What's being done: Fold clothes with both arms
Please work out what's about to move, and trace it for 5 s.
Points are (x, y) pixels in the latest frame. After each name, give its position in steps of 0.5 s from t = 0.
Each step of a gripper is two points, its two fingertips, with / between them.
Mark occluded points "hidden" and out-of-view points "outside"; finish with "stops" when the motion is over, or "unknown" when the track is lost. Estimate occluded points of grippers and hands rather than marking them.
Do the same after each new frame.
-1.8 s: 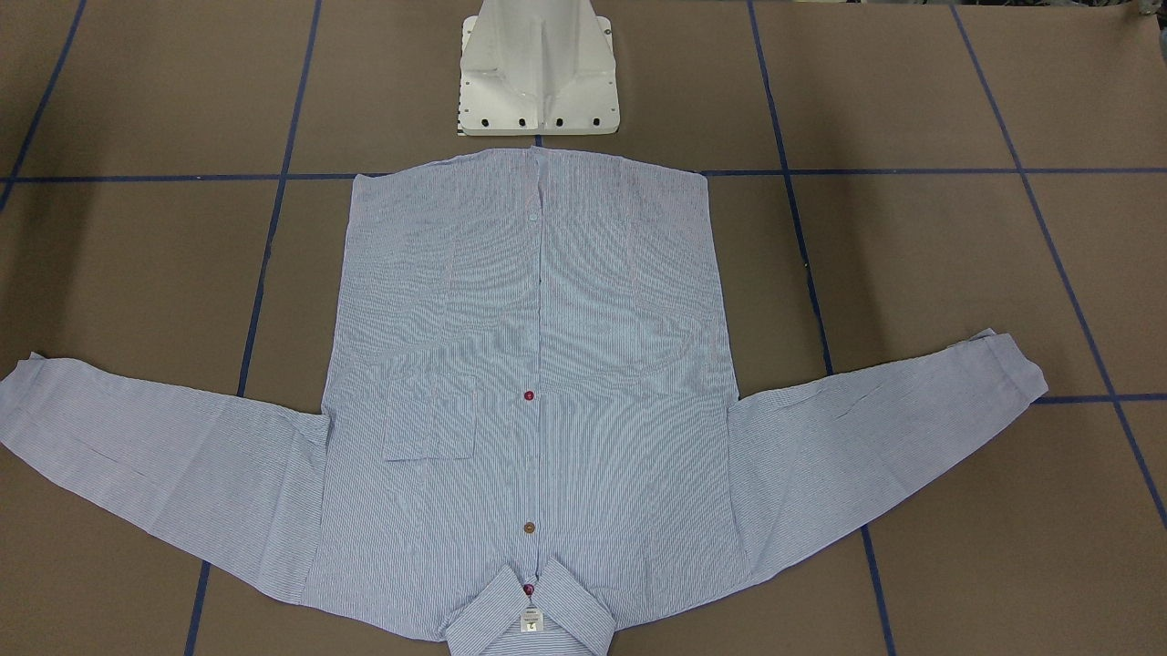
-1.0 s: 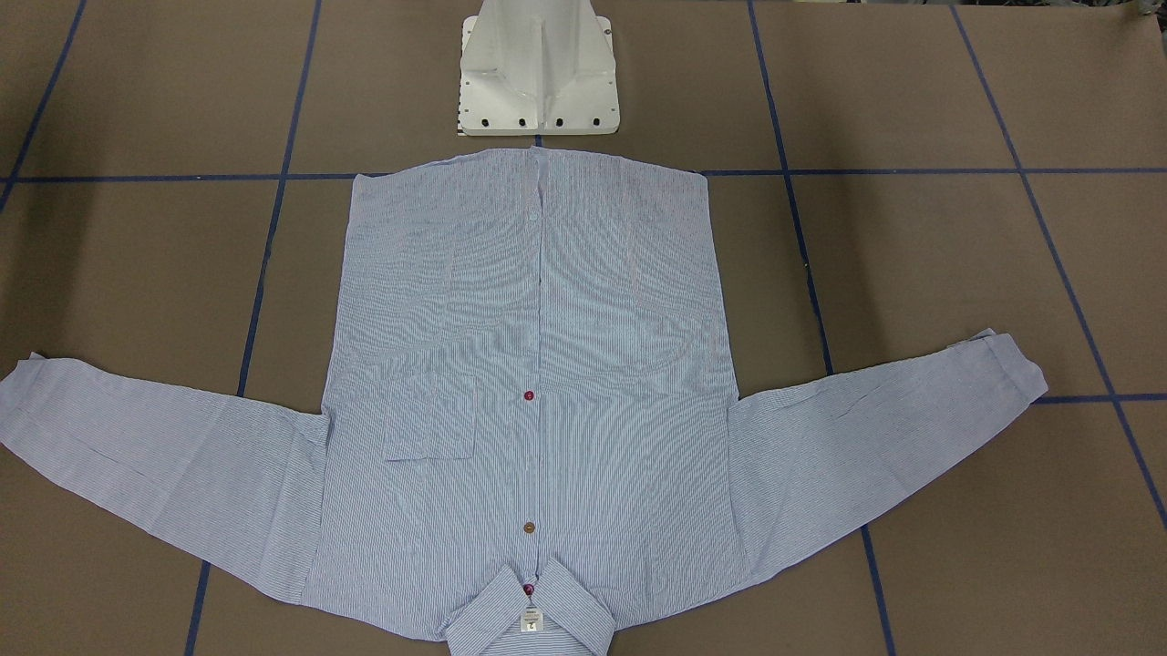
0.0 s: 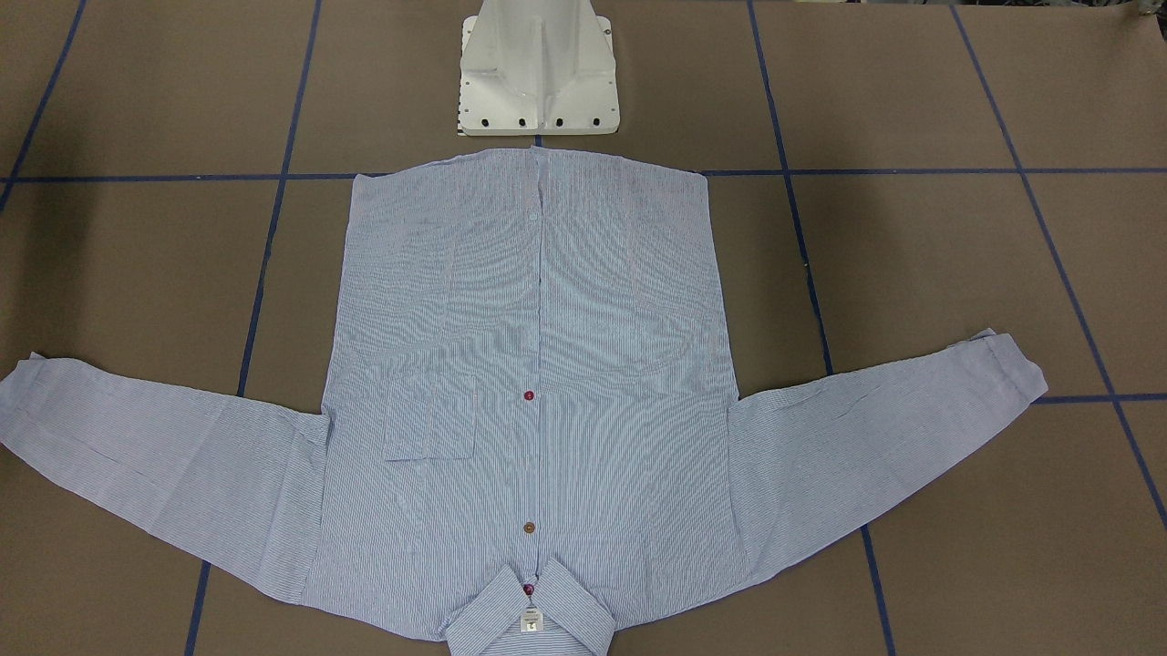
robot's right gripper: outside outside outside (8, 353)/outside (31, 369)/outside (38, 369)/outside (34, 368)/outside (36, 367)/outside (46, 365)/(7, 368) (46, 364)/(12, 366) (38, 364)/(25, 365)

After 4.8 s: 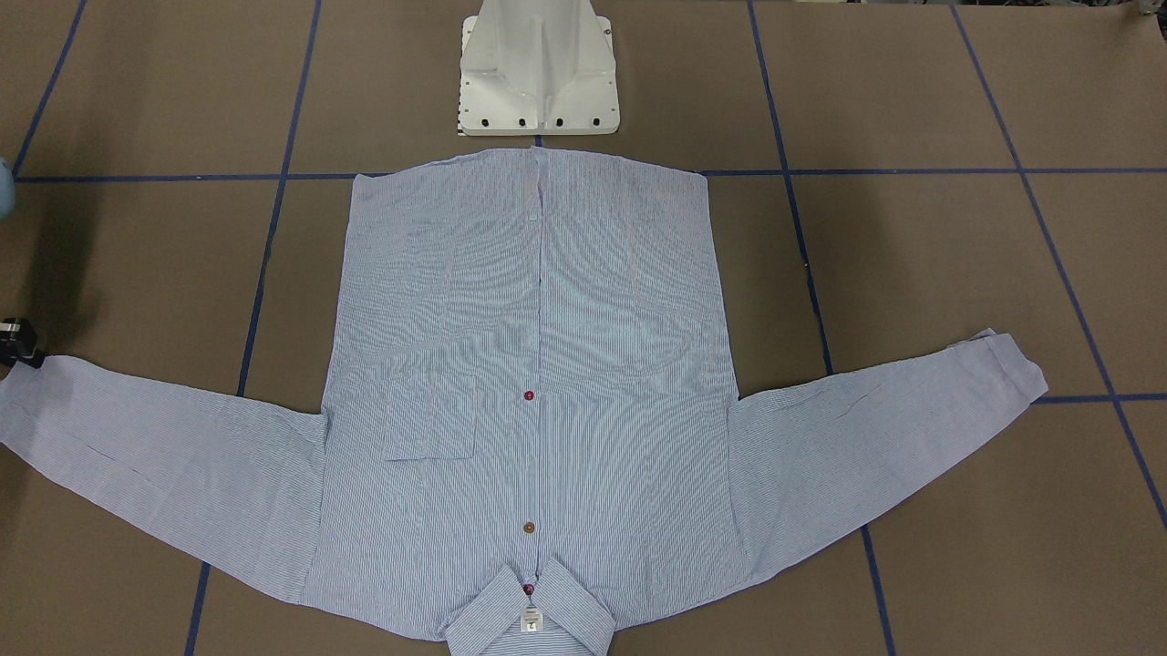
light blue striped shirt: (525, 412) (525, 412) (526, 412) (533, 412) (540, 412) (556, 411) (576, 410) (579, 409) stops
robot's right gripper: (41, 364)/(20, 365) (37, 364)/(28, 364) (12, 362)/(10, 362) (8, 346)/(6, 346) (95, 357)/(93, 357) (291, 362)/(289, 363) (417, 370)/(415, 371) (485, 406)/(482, 407) (527, 411)/(525, 412) (563, 398)/(561, 399) (582, 383)/(581, 384)

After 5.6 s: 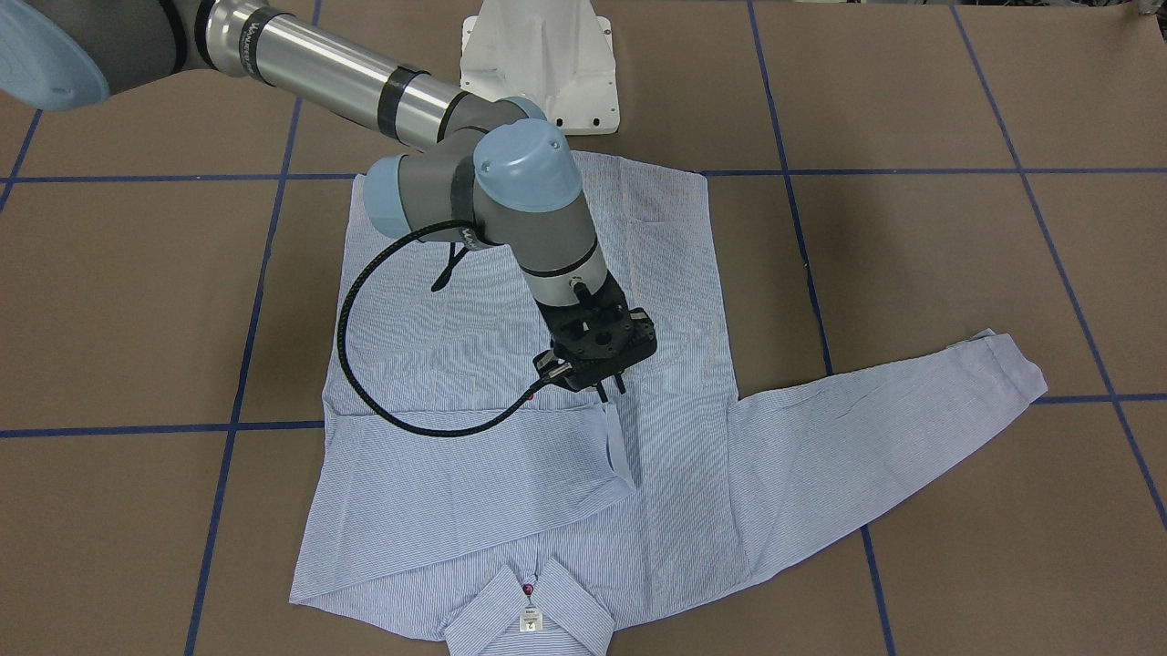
robot's left gripper: outside outside outside outside/(1117, 327) (1072, 335)/(1024, 345) (1033, 337)/(995, 350) (1039, 341)/(1008, 353) (1033, 347)/(1012, 355) (1029, 349)/(1013, 356) (1026, 350)/(1009, 356) (1015, 351)/(1007, 354)
robot's right gripper: (615, 394)/(609, 397) (695, 348)/(637, 375) (659, 311)/(587, 337) (498, 286)/(417, 303) (372, 271)/(280, 285) (272, 271)/(173, 290) stops

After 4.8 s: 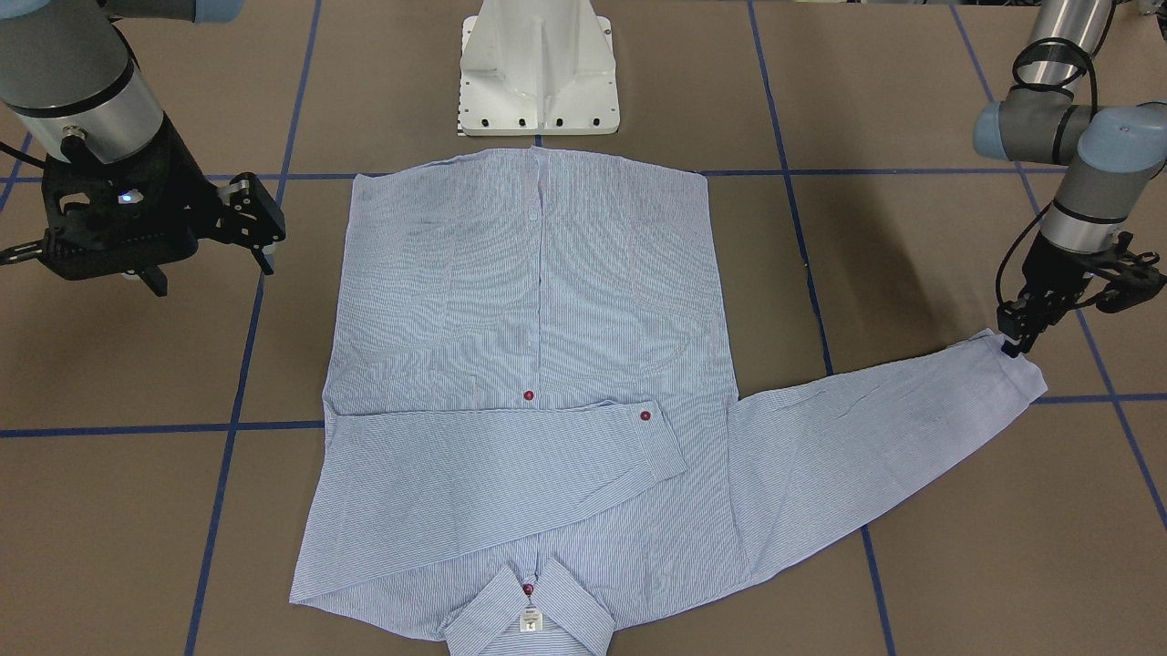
light blue striped shirt: (585, 408) (585, 408) (581, 407) (576, 406) (553, 404) (530, 401) stops
robot's left gripper: (1019, 351)/(1007, 355) (1010, 351)/(1009, 351) (992, 340)/(991, 340) (903, 337)/(902, 337) (752, 342)/(752, 342) (574, 357)/(573, 357) (480, 348)/(480, 349) (457, 372)/(456, 372) (433, 350)/(431, 351) (455, 332)/(396, 339) (512, 296)/(445, 299)
robot's right gripper: (268, 270)/(170, 290) (268, 270)/(170, 290) (262, 273)/(164, 292) (248, 274)/(150, 293) (217, 267)/(122, 283) (130, 259)/(32, 278) (80, 260)/outside (79, 262)/outside (78, 262)/outside (85, 258)/outside (110, 247)/(17, 268)

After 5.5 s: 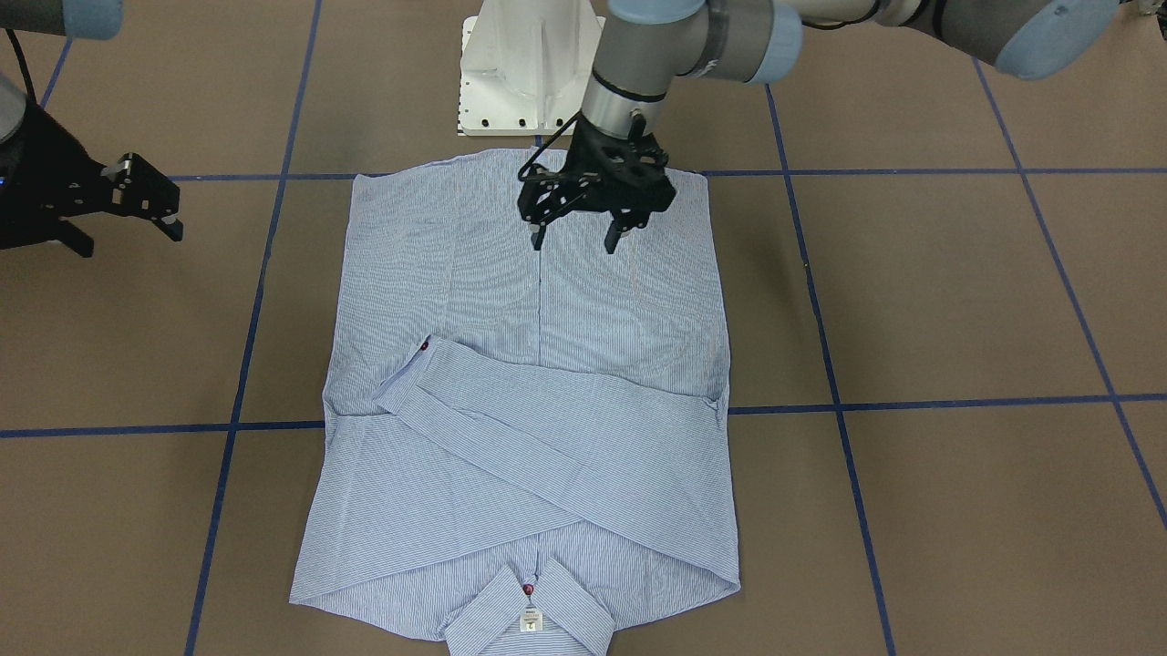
robot's left gripper: (624, 242)/(558, 237) (690, 215)/(623, 207) (712, 206)/(646, 197) stops
robot's right gripper: (193, 233)/(112, 247) (276, 190)/(207, 200) (356, 168)/(292, 172) (392, 164)/(334, 167) (392, 173)/(334, 175) (391, 176)/(335, 178) (386, 174)/(343, 175) (382, 174)/(342, 174) (377, 181)/(337, 181) (377, 185)/(340, 184) (373, 185)/(348, 185)

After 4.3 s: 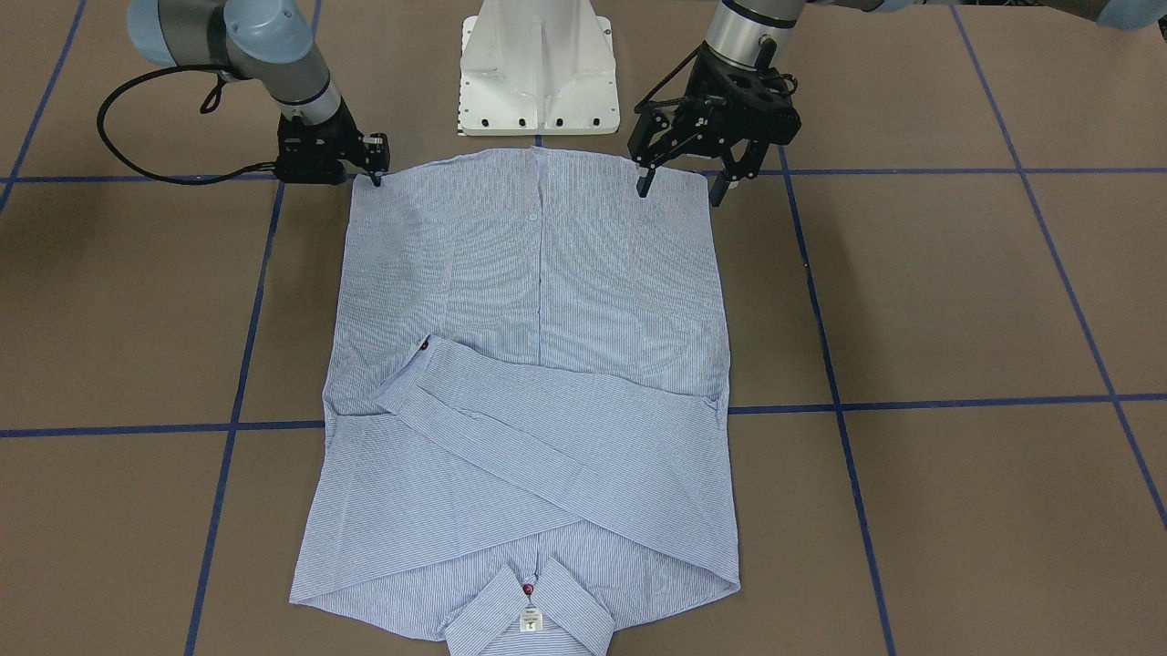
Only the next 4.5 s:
robot's left gripper: (710, 205)/(644, 195) (711, 205)/(644, 196) (712, 206)/(646, 197) (712, 207)/(646, 198) (712, 207)/(646, 199) (717, 210)/(651, 202) (745, 211)/(683, 212) (732, 191)/(676, 197) (727, 194)/(674, 203) (721, 196)/(677, 203)
robot's right gripper: (378, 184)/(338, 184) (373, 186)/(347, 185) (372, 185)/(350, 185) (369, 186)/(353, 186) (362, 187)/(360, 187) stops

